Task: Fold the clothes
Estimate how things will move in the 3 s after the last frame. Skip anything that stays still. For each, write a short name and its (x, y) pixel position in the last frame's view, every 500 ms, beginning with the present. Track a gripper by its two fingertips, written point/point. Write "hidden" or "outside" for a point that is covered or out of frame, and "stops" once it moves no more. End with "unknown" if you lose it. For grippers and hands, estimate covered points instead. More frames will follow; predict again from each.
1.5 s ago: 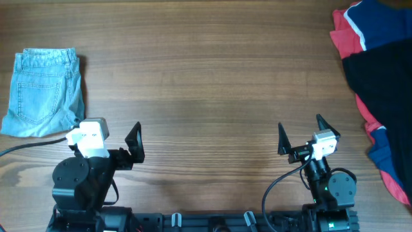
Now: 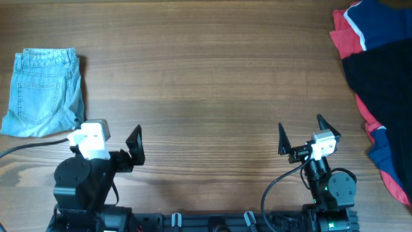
robot's left gripper: (101, 127)/(138, 127) (114, 134)/(147, 135) (109, 117)/(144, 120) (112, 123)/(145, 124) (108, 123)/(141, 123) stops

